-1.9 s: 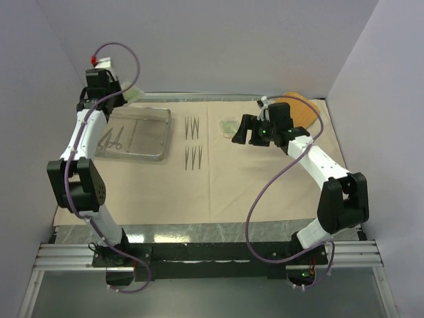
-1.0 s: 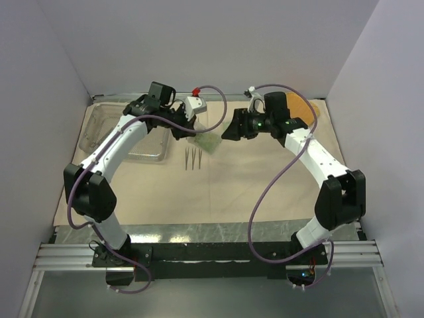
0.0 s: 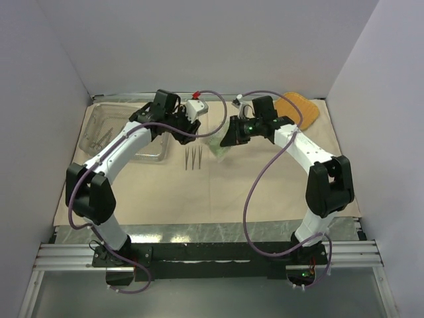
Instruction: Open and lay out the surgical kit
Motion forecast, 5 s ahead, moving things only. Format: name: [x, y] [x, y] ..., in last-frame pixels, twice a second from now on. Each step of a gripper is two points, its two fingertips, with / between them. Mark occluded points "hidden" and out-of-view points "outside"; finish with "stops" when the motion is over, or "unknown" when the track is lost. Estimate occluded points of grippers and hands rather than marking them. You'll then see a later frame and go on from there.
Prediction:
green packet in clear wrapper: [219, 142] [246, 127] [251, 124] stops
robot's left gripper: [190, 131]/[196, 139] [160, 127]/[181, 134] [153, 129]/[176, 132] [154, 129]/[177, 132] [154, 130]/[177, 133] [154, 132]/[176, 134] [153, 134]/[176, 134] [149, 138]/[172, 138] [131, 140]/[152, 132] [107, 131]/[123, 124] [115, 133]/[122, 132]
robot's right gripper: [221, 144]/[222, 144] [249, 127]/[251, 127] [252, 125]/[254, 126] [247, 125]/[254, 130] [251, 127]/[262, 133] [248, 108]/[258, 117] [242, 110]/[248, 122] [243, 108]/[249, 119] [253, 111]/[268, 118] [236, 147]/[254, 149] [237, 151]/[255, 152]

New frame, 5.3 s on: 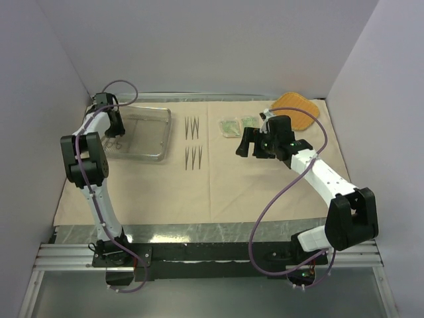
steel ring-handled forceps: [116, 139] [117, 139] [122, 139] [134, 136] [137, 129] [153, 136] [174, 169] [184, 196] [185, 200] stops
robot's left gripper: [116, 137]/[122, 135] [120, 138]/[120, 138] [126, 139]/[126, 139] [136, 136]/[136, 136] [138, 127]/[138, 127] [156, 131]/[156, 131] [181, 174]/[181, 174] [185, 196]/[185, 196] [186, 200]/[186, 200] [187, 199]/[190, 199] [188, 174]/[203, 172]

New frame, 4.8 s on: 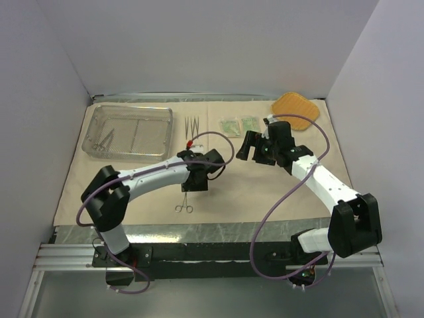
steel ring-handled forceps: [106, 142] hidden [106, 142] [106, 142] [109, 142] [113, 143] [118, 143] [123, 137] [134, 119] [176, 149] [205, 181]
robot's left gripper: [188, 190]/[198, 189] [148, 145]/[166, 139] [104, 134]/[119, 127] [104, 147]/[113, 144] [110, 147]/[113, 146] [117, 144]/[118, 144] [119, 145]/[121, 145] [121, 145]/[121, 145] [129, 116]/[129, 116] [179, 145]/[179, 145] [209, 186]/[209, 186]
robot's right gripper: [237, 155]/[255, 159] [234, 155]/[252, 157] [237, 162]/[256, 163] [237, 164]/[256, 165] [236, 166]/[255, 167] [236, 166]/[255, 167] [236, 165]/[255, 166] [236, 164]/[255, 165] [238, 160]/[257, 161] [244, 159]/[264, 161] [257, 166]/[278, 170]

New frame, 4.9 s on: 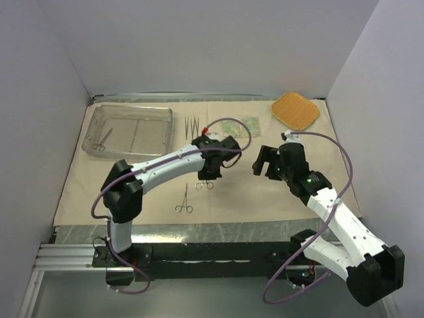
steel ring-handled forceps: [205, 178] [203, 191] [203, 199] stops
steel ring-handled forceps: [103, 140] [103, 140] [103, 140] [103, 140] [103, 140] [103, 140] [103, 140] [103, 140] [104, 140] [108, 139] [111, 139]
robot's left gripper: [206, 178]/[206, 178] [203, 196]/[203, 196] [204, 199]/[204, 199] [204, 202]/[204, 202] [201, 203]/[206, 203] [206, 196]/[220, 195] [167, 153]/[184, 148] [107, 127]/[124, 121] [100, 139]/[116, 136] [107, 141]/[116, 139] [112, 139]/[116, 139]
robot's right gripper: [254, 165]/[275, 169] [262, 168]/[283, 174] [262, 169]/[283, 174] [260, 170]/[282, 174] [259, 169]/[281, 173] [259, 168]/[281, 172] [256, 164]/[277, 166] [251, 162]/[271, 165] [246, 162]/[266, 164] stops

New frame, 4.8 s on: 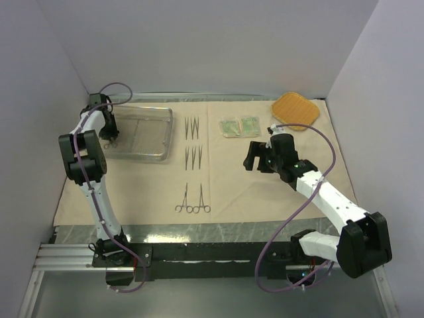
steel ring-handled forceps: [111, 139] [112, 138] [118, 131] [129, 131] [150, 155] [165, 194] [168, 199] stops
robot's left gripper: [112, 139]/[116, 139] [114, 140]/[114, 140] [118, 138]/[118, 138] [127, 125]/[127, 125] [151, 152]/[151, 152] [167, 193]/[167, 193] [170, 199]/[170, 199] [169, 202]/[169, 202] [166, 203]/[169, 203] [162, 183]/[174, 182] [98, 156]/[120, 141]
robot's right gripper: [244, 162]/[264, 164] [244, 162]/[264, 164] [244, 161]/[264, 163] [245, 160]/[265, 161] [245, 159]/[265, 160] [249, 165]/[269, 167] [250, 167]/[271, 169] [251, 167]/[271, 169] [251, 167]/[271, 170] [250, 161]/[270, 163] [284, 141]/[304, 152]

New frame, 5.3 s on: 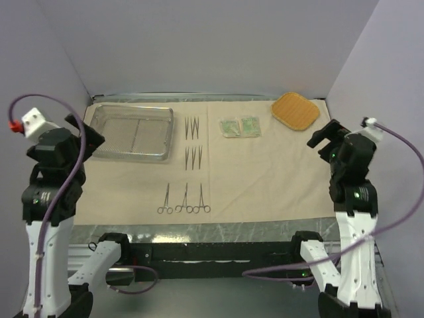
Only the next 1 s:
robot's left gripper: [70, 148]/[93, 128] [56, 144]/[84, 125] [52, 151]/[81, 131]
robot's right gripper: [315, 132]/[337, 147] [333, 136]/[358, 152] [332, 139]/[357, 155]

